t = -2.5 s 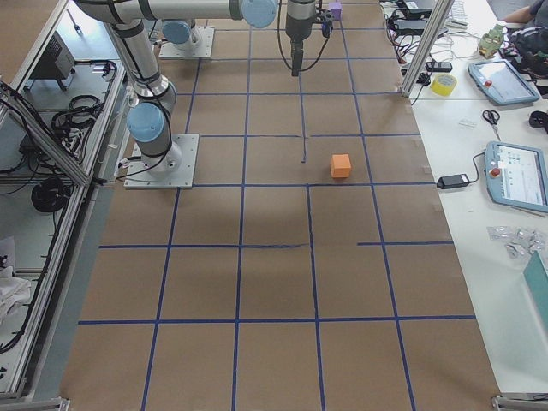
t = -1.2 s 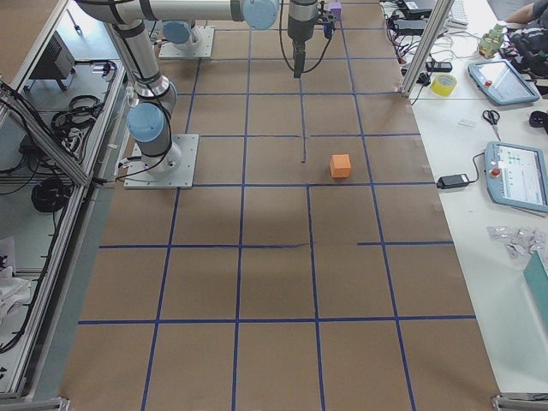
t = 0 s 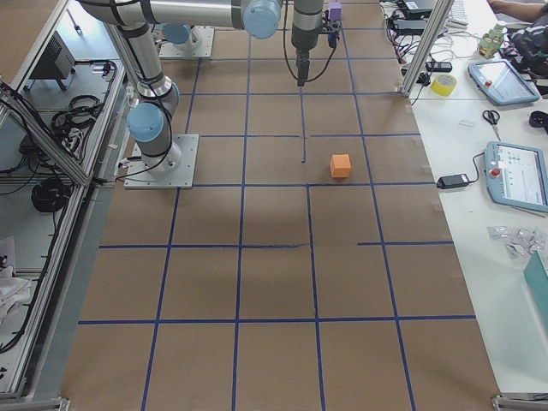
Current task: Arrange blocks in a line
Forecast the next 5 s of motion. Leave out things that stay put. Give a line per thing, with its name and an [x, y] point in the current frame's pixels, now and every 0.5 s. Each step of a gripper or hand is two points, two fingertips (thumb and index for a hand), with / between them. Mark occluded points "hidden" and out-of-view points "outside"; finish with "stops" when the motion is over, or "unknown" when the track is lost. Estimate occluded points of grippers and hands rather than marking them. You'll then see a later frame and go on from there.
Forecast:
orange block: [340, 165] [340, 165] [340, 165] [340, 165] [340, 165] [340, 165] [340, 164] [341, 162] [339, 142] [335, 107] [331, 81]
human hand: [493, 9]/[490, 4] [507, 27]/[503, 25] [513, 29]/[509, 28] [518, 30]/[514, 29] [524, 28]/[521, 27] [531, 23]/[528, 22] [522, 29]/[519, 28] [514, 36]/[511, 34] [510, 39]/[507, 37] stops
robot's right gripper: [300, 69]/[302, 87] [316, 92]/[322, 111] [333, 116]/[342, 134] [341, 142]/[348, 160] [342, 149]/[348, 168] [345, 154]/[350, 173] [343, 157]/[347, 176] [341, 161]/[344, 173] [345, 145]/[347, 157] [341, 104]/[340, 114] [334, 77]/[334, 87]

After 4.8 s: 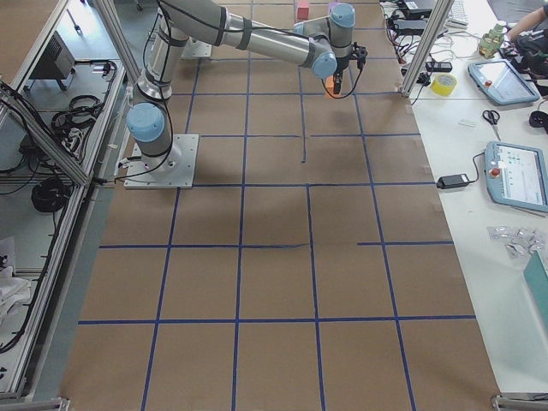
orange block: [333, 85] [328, 75] [326, 76] [324, 78] [323, 80] [323, 80] [323, 80] [323, 80] [323, 80] [324, 76] [329, 58]
robot's left gripper: outside outside outside outside outside outside outside [315, 22]/[318, 32] [321, 56]/[323, 66] [323, 69]/[325, 80] [325, 72]/[326, 80]
robot's right gripper: [336, 83]/[336, 93] [332, 72]/[332, 82] [327, 74]/[328, 83] [326, 71]/[327, 85] [328, 64]/[329, 78] [332, 59]/[333, 74] [321, 60]/[324, 77] [301, 60]/[304, 77] [300, 60]/[303, 76] [300, 56]/[302, 73] [298, 47]/[300, 65]

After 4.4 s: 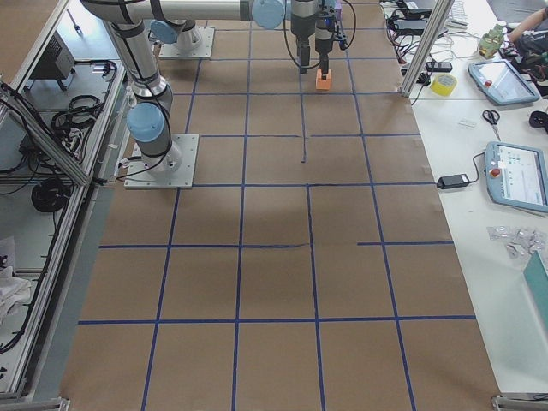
orange block: [323, 80] [328, 61] [332, 43] hidden hidden hidden hidden [324, 2] [322, 5] stops
robot's left gripper: [323, 67]/[325, 78] [324, 72]/[326, 82] [334, 50]/[336, 56] [327, 15]/[331, 20] outside outside outside outside/[324, 3] outside/[322, 4] [319, 2]/[320, 6] [317, 5]/[319, 9]
robot's right gripper: [300, 58]/[303, 74] [298, 48]/[301, 66] [296, 46]/[298, 65] [289, 48]/[290, 66] [287, 52]/[288, 69] stops

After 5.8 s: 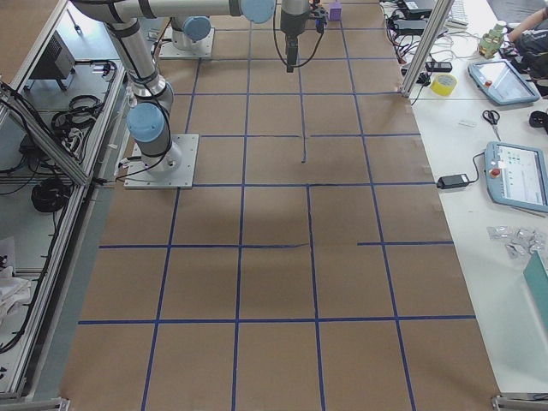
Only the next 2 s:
robot's left gripper: [316, 8]/[317, 12] [316, 10]/[318, 14] [316, 11]/[317, 15] [315, 8]/[317, 14] outside/[316, 2]

